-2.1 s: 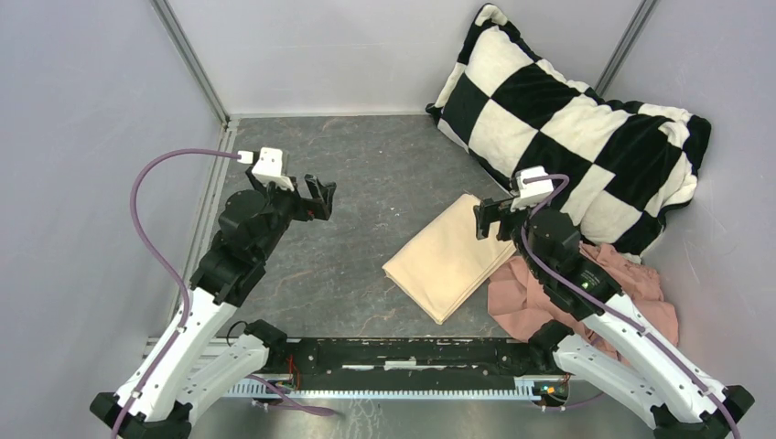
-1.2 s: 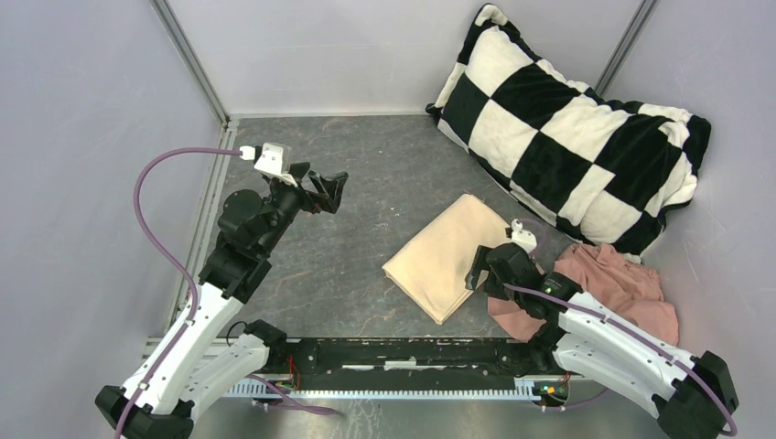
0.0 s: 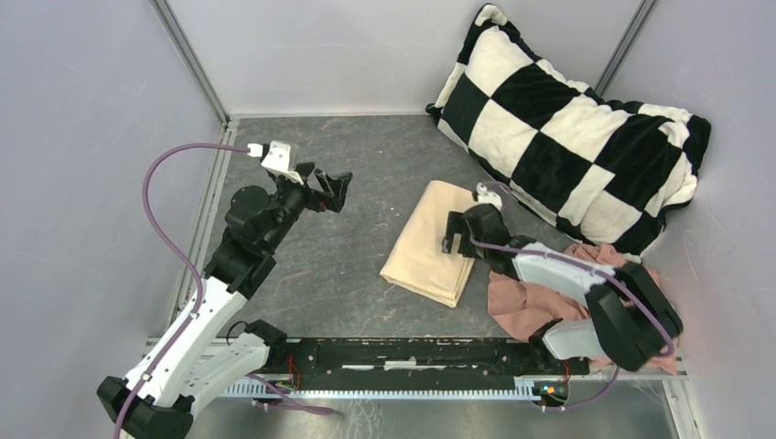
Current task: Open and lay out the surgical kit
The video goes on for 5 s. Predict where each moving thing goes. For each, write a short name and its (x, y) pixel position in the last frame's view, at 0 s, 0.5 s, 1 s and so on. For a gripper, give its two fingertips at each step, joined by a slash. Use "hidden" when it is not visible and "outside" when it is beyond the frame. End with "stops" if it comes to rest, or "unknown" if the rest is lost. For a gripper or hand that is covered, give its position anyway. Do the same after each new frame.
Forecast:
beige cloth kit wrap: (433, 243) (412, 238) (396, 237) (374, 223) (365, 213) (363, 210) stops
robot's left gripper: (315, 162)/(349, 171) (328, 175)/(360, 180) (334, 214)/(362, 212) (332, 229)/(360, 224) (331, 220)/(360, 215) (339, 225)/(367, 220) (393, 230)/(424, 241) (388, 233)/(409, 244) (381, 233)/(409, 249) (301, 204)/(328, 191) (321, 207)/(332, 193)
robot's right gripper: (442, 242)/(473, 245) (417, 233)/(442, 224) (410, 255)/(423, 254) (381, 233)/(398, 234) (372, 198)/(386, 200) (401, 219)/(421, 216) (438, 255)/(459, 249) (456, 254)/(482, 247) (427, 247)/(443, 247) (389, 216)/(401, 218) (379, 215)/(387, 217)

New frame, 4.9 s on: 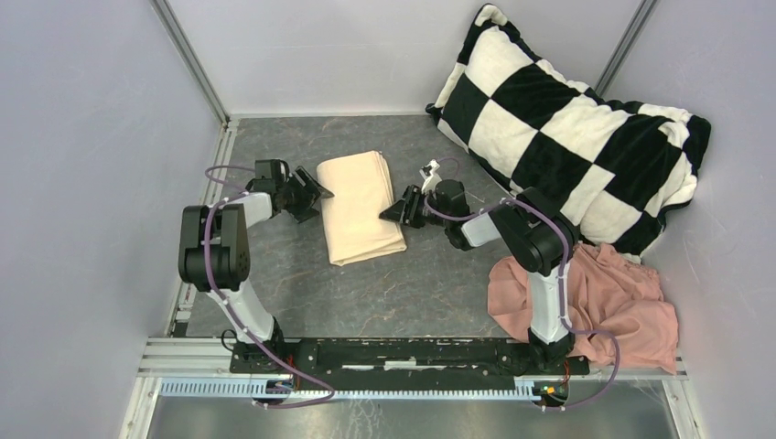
beige cloth kit wrap: (361, 207) (343, 193) (333, 184) (333, 183) (333, 183) (333, 183) (333, 183) (332, 183) (326, 184) (312, 185) (297, 187)
robot's left gripper: (319, 210)/(332, 195) (317, 177)/(324, 166) (297, 182)/(308, 165) (279, 177)/(299, 160) (350, 185)/(380, 186) (361, 206)/(384, 216) (362, 211)/(367, 213) (355, 218)/(364, 223) (356, 211)/(356, 211) (270, 194)/(270, 194) (213, 232)/(232, 205)
robot's right gripper: (380, 216)/(389, 218) (358, 203)/(365, 205) (347, 187)/(355, 189) (370, 190)/(389, 185) (432, 263)/(454, 250) stops

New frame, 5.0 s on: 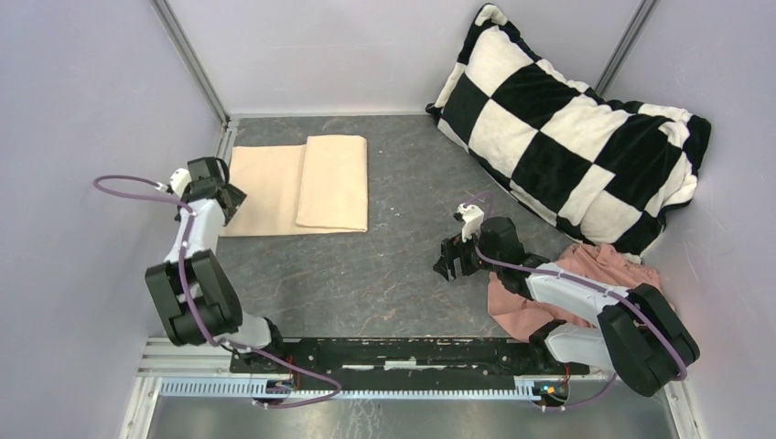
beige cloth kit wrap: (297, 187) (297, 187) (297, 187) (297, 187) (297, 187) (305, 187) (327, 187) stops
robot's left gripper: (215, 232)/(233, 205) (287, 235)/(304, 214) (296, 226)/(310, 212) (296, 225)/(307, 212) (306, 214)/(306, 214) (401, 183)/(401, 183) (387, 198)/(416, 199) (269, 212)/(290, 188) (257, 221)/(269, 194) (258, 207)/(270, 181) (312, 160)/(336, 147)
robot's right gripper: (433, 267)/(455, 254) (434, 268)/(456, 255) (436, 267)/(457, 254) (435, 265)/(457, 252) (436, 264)/(458, 251) (450, 240)/(477, 229) (462, 240)/(492, 232) (414, 197)/(439, 189) (400, 203)/(420, 198) (405, 200)/(427, 197) (411, 156)/(431, 155)

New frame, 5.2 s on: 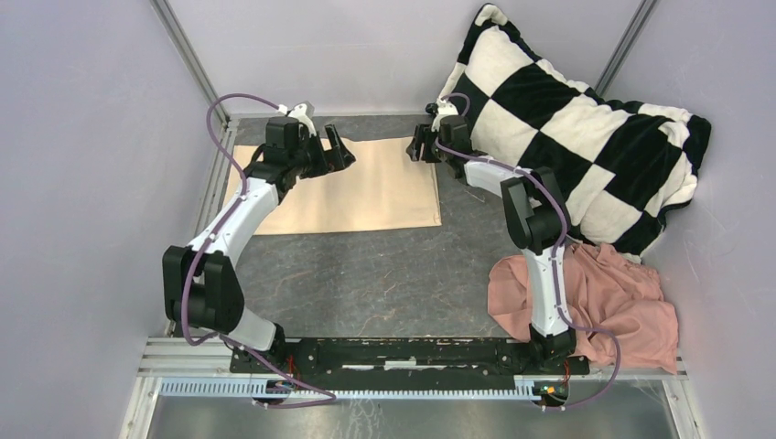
robot's right gripper: (409, 149)/(428, 148) (412, 142)/(430, 143) (411, 141)/(426, 142) (406, 135)/(422, 137) (410, 137)/(428, 139) (410, 138)/(431, 139) (413, 137)/(434, 139) (411, 134)/(432, 134) (412, 134)/(424, 133) (412, 132)/(416, 132) (401, 127)/(401, 127)

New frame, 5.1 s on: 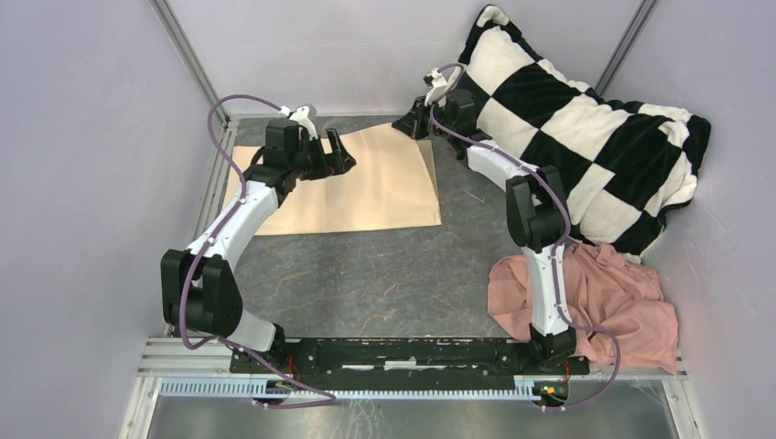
beige cloth kit wrap: (331, 183) (331, 185) (331, 187) (331, 189) (331, 189) (331, 189) (331, 192) (332, 210) (333, 243) stops
robot's left gripper: (327, 166)/(354, 161) (310, 171)/(336, 157) (328, 199)/(341, 172) (289, 199)/(296, 170) (275, 182)/(279, 159) (275, 165)/(275, 163) (261, 178)/(261, 178) (250, 243)/(251, 237) (201, 275)/(204, 241) (249, 223)/(270, 198) (266, 202)/(280, 179)
robot's right gripper: (394, 125)/(394, 125) (376, 178)/(376, 178) (381, 195)/(381, 195) (381, 195)/(381, 195) (380, 194)/(380, 194) (383, 201)/(383, 201) (398, 225)/(398, 225) (423, 277)/(423, 277) (440, 311)/(452, 297) (415, 225)/(438, 214) (399, 201)/(424, 189)

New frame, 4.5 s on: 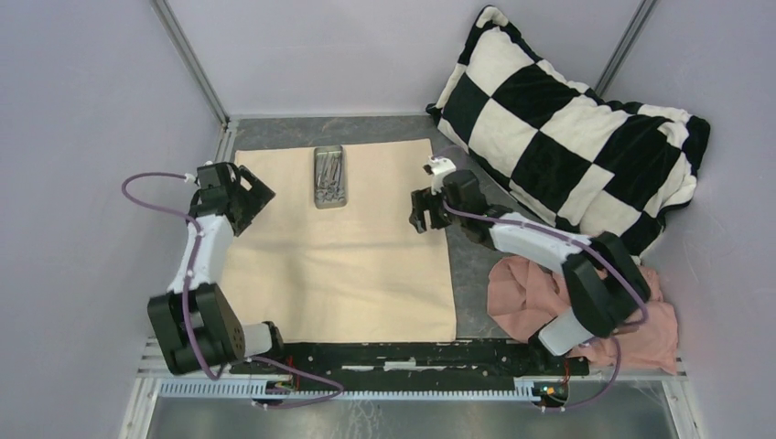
robot's left gripper: (251, 218)/(271, 195) (266, 198)/(280, 175) (263, 169)/(274, 147) (266, 165)/(280, 144) (243, 219)/(261, 193) (242, 277)/(252, 246) (234, 314)/(231, 281) (229, 260)/(237, 245) (233, 293)/(240, 270) (231, 289)/(231, 289) (225, 288)/(229, 265)
robot's right gripper: (411, 218)/(435, 208) (399, 201)/(424, 189) (398, 189)/(422, 179) (396, 182)/(420, 171) (389, 237)/(411, 220) (396, 256)/(417, 237) (400, 265)/(420, 246) (392, 280)/(410, 260) (391, 278)/(409, 257) (392, 276)/(411, 255) (390, 286)/(407, 264)

